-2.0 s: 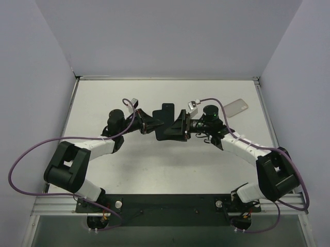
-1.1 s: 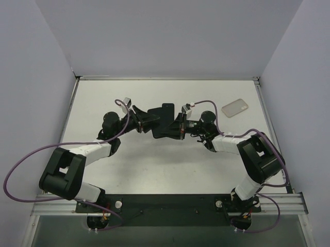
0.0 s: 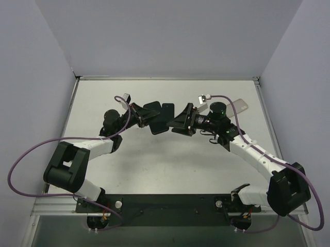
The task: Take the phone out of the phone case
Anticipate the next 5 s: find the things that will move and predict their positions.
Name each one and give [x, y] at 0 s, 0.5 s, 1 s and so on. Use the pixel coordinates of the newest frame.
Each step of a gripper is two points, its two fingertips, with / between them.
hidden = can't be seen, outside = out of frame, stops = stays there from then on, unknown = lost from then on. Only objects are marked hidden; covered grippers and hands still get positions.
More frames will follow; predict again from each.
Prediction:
blue phone: [156, 118] [155, 116] [153, 114] [151, 108] [149, 102] [144, 93] [139, 85] [137, 81] [138, 85] [140, 88] [141, 92]
black phone case: [156, 118] [155, 116] [153, 114] [151, 108] [149, 102] [144, 93] [139, 85] [137, 81] [138, 85] [140, 88] [141, 92]
robot's left gripper: [160, 113]/[159, 112] [159, 111]/[159, 109] [157, 109]/[156, 107] [155, 102]/[154, 101] [152, 96]/[151, 95] [147, 87]/[146, 86] [141, 78]/[139, 77] [138, 74]/[136, 73] [142, 77]/[140, 76] [141, 78]/[140, 77] [144, 85]/[143, 84]
robot's right gripper: [167, 125]/[171, 129] [167, 125]/[168, 127] [165, 122]/[165, 122] [164, 115]/[164, 116] [163, 108]/[163, 109] [160, 96]/[159, 97] [156, 85]/[155, 86] [154, 82]/[153, 83] [157, 87]/[157, 88] [154, 88]/[154, 89] [149, 98]/[149, 100]

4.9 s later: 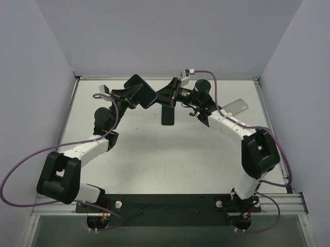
blue phone: [141, 92] [143, 93] [160, 107] [179, 116] [188, 132] [190, 139] [189, 139] [189, 138] [186, 138] [183, 138] [180, 138]
black phone case: [141, 92] [143, 93] [160, 107] [179, 116] [189, 132] [191, 139] [190, 139] [189, 138] [187, 138] [184, 138] [182, 138]
robot's left gripper: [144, 85]/[142, 84] [147, 86]/[146, 85] [164, 108]/[160, 99] [166, 122]/[163, 113] [163, 133]/[168, 126] [161, 140]/[169, 133] [163, 145]/[172, 139] [171, 146]/[181, 142] [168, 145]/[180, 143] [165, 147]/[178, 147] [169, 147]/[181, 148]
robot's right gripper: [150, 98]/[150, 99] [149, 103]/[149, 103] [168, 114]/[168, 114] [183, 119]/[183, 120] [194, 134]/[194, 134] [191, 144]/[193, 144] [191, 146]/[192, 146] [190, 146]/[190, 146] [187, 146]/[188, 146] [184, 147]/[184, 147] [181, 148]/[182, 148]

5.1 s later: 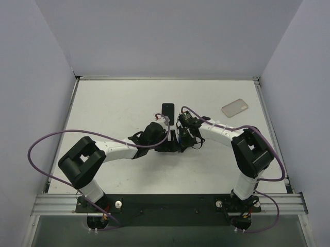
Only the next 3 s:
blue phone: [180, 138] [179, 137] [177, 136] [164, 126] [151, 116] [148, 113] [147, 115]
black phone case: [181, 138] [181, 137] [188, 137] [212, 129] [235, 121] [239, 121] [239, 121]
robot's left gripper: [168, 147]/[181, 147] [174, 144]/[181, 145] [173, 143]/[175, 143] [159, 127]/[160, 127] [147, 118]/[147, 118] [146, 119]/[147, 118] [143, 122]/[151, 114]
robot's right gripper: [181, 148]/[182, 148] [180, 148]/[181, 148] [186, 147]/[186, 147] [218, 122]/[218, 122] [234, 113]/[236, 118] [233, 118]/[238, 130] [234, 116]/[242, 131]

